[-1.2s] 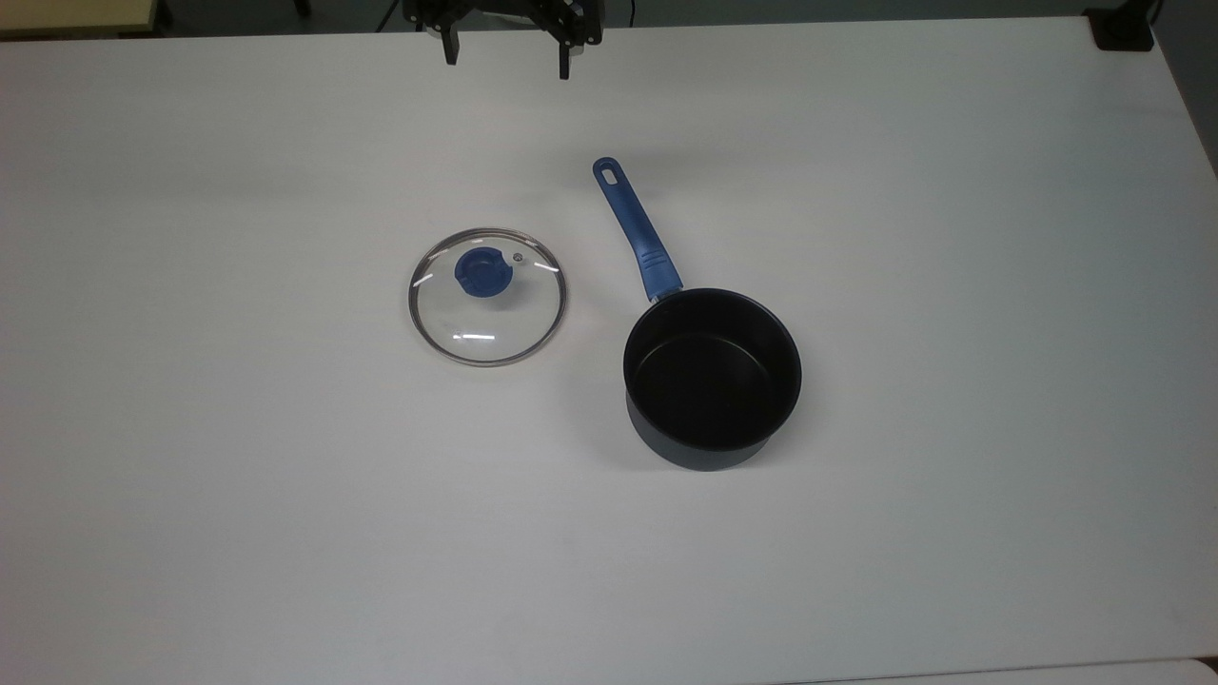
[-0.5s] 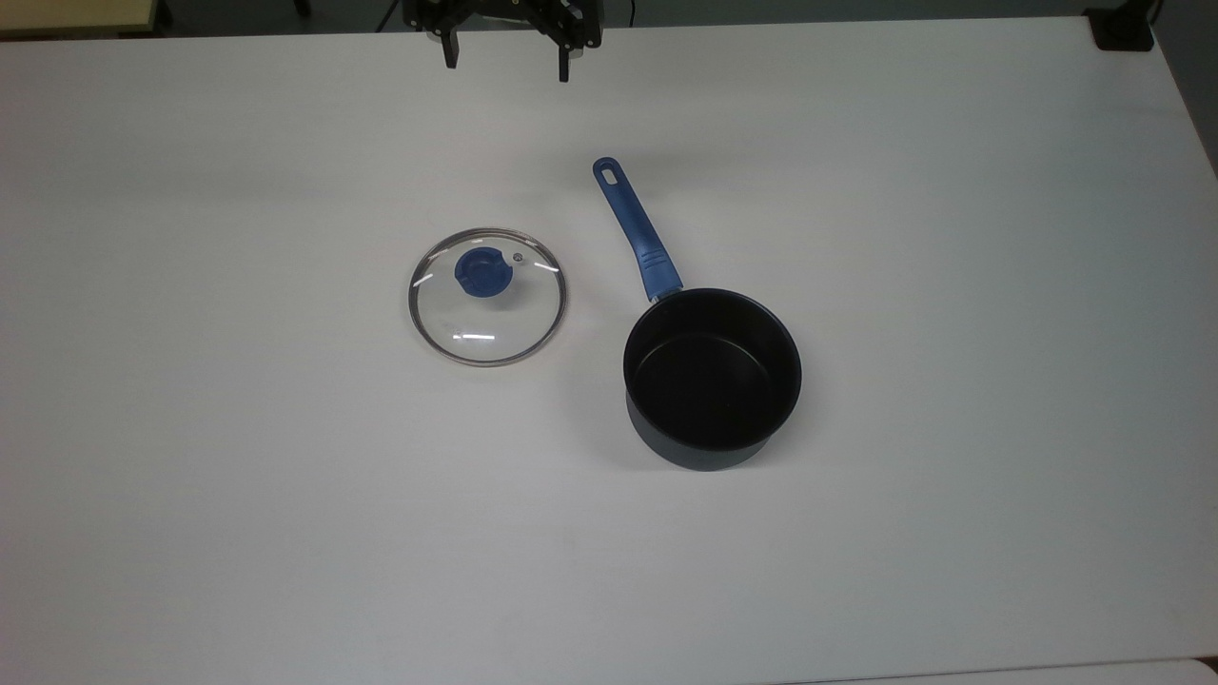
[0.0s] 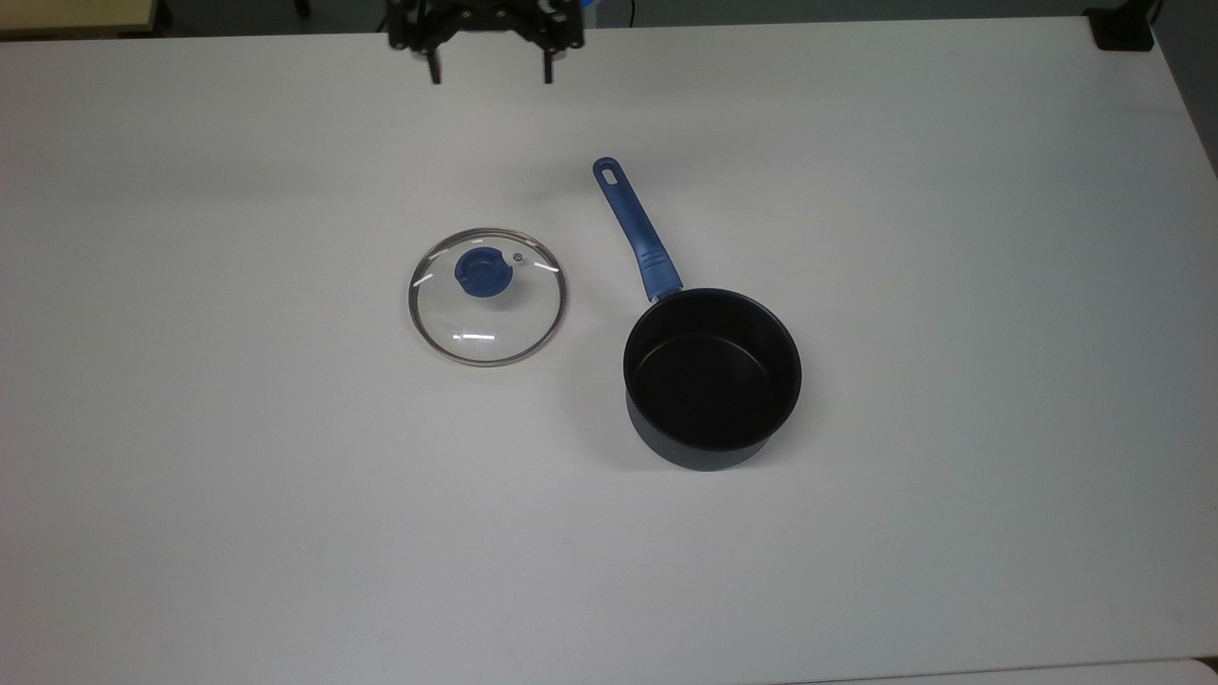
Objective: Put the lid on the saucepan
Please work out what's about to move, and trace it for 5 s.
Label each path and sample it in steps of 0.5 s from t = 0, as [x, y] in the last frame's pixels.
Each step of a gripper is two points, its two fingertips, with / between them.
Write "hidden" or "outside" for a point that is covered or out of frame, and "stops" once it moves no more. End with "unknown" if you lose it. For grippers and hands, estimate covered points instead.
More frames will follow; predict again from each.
glass lid with blue knob: [487, 295] [487, 295] [487, 295] [486, 296] [483, 297] [480, 293] [472, 284] [637, 261] [690, 316] [711, 358] [719, 364]
gripper: [441, 76]/[542, 76] [387, 150]/[477, 127] [417, 249]/[493, 225] [437, 288]/[510, 266] [449, 293]/[515, 272] [460, 296]/[512, 278] [444, 284]/[498, 272] [582, 245]/[645, 246] [677, 329]/[737, 330] [677, 351]/[734, 354] [690, 356]/[748, 358]

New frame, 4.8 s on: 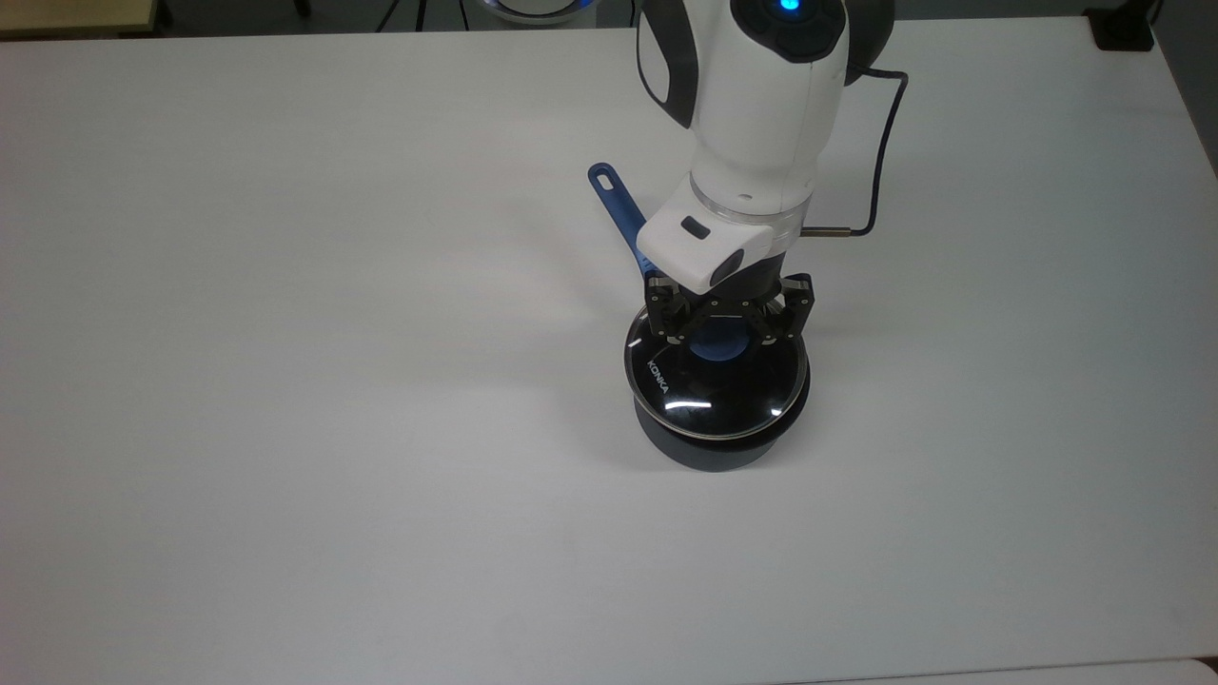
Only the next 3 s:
gripper: [684, 357]/[741, 359] [695, 357]/[753, 359] [693, 372]/[750, 375] [693, 372]/[750, 375] [692, 367]/[749, 370] [678, 355]/[771, 358] [598, 252]/[694, 266]

